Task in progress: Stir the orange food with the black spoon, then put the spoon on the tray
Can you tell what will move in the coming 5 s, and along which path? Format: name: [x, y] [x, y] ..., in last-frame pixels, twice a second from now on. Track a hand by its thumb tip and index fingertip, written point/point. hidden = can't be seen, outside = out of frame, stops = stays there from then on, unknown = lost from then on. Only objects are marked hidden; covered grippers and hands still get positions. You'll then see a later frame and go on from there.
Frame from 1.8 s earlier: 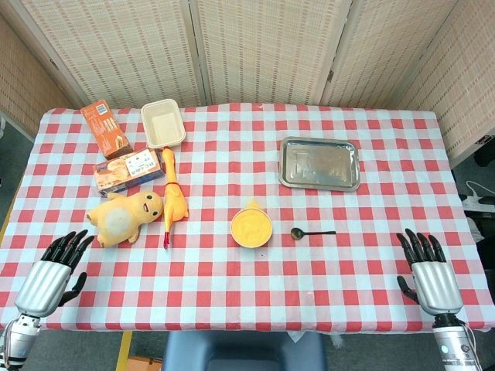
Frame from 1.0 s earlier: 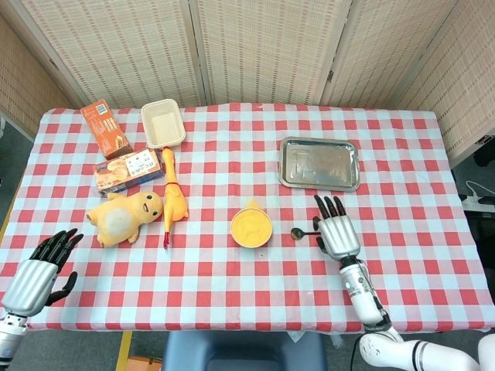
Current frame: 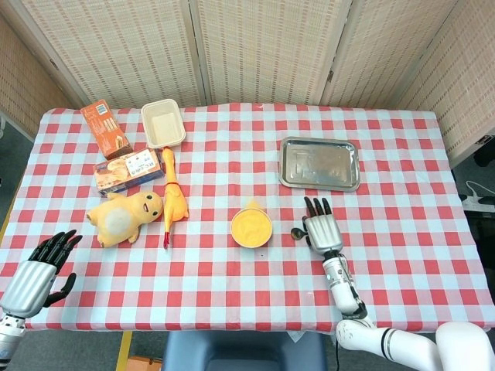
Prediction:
black spoon: [312, 233] [312, 234] [310, 234] [296, 228] [270, 225] [258, 228] [261, 227] stops
right robot hand: [308, 233]/[306, 198] [307, 233]/[305, 199] [305, 233]/[303, 199] [291, 226]/[289, 190] [266, 223]/[263, 187] [254, 226]/[250, 192] [257, 225]/[254, 193] [270, 223]/[268, 189] [282, 220]/[280, 196] [283, 220]/[281, 202] [283, 220]/[281, 203]

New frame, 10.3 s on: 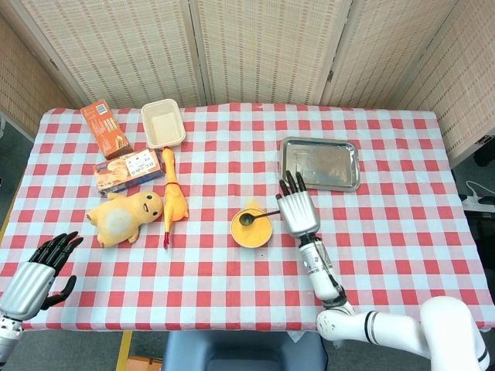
black spoon: [260, 216] [266, 206] [261, 217] [259, 221] [260, 217] [262, 214] [259, 222] [258, 230] [261, 227] [261, 227] [260, 220]
right robot hand: [282, 211]/[278, 197] [279, 202]/[275, 188] [272, 211]/[267, 199] [270, 213]/[265, 203] [272, 210]/[266, 199] [271, 209]/[266, 197] [268, 215]/[262, 204] [267, 220]/[260, 213] [271, 218]/[266, 209] [271, 214]/[263, 207] [271, 209]/[263, 202]

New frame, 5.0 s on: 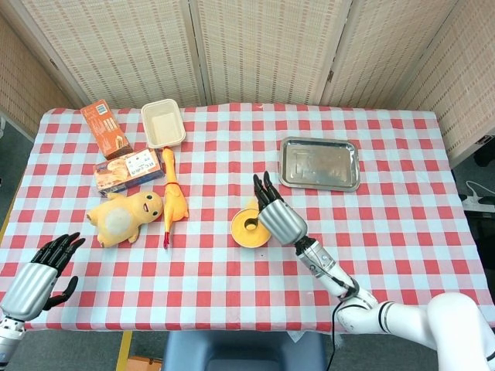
black spoon: [260, 220] [260, 226] [259, 223] [257, 219] [254, 214] [256, 213] [254, 219] [255, 220] [253, 219] [255, 219] [265, 209]
right robot hand: [271, 209]/[263, 202] [272, 213]/[264, 207] [273, 206]/[264, 206] [270, 202]/[262, 203] [268, 199]/[261, 200] [268, 197]/[262, 199] [265, 206]/[259, 207] [266, 207]/[260, 209] [262, 205]/[257, 207] [262, 207]/[256, 209] [278, 196]/[272, 198]

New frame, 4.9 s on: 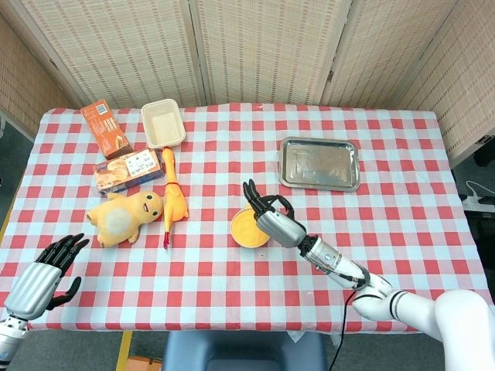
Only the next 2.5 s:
black spoon: [265, 210] [269, 206] [301, 180] [324, 169] [323, 177] [322, 181]
right robot hand: [277, 196]/[271, 199] [283, 193]/[277, 195] [314, 177]/[311, 166] [339, 168]/[338, 155] [339, 171]/[341, 146] [337, 172]/[334, 141]

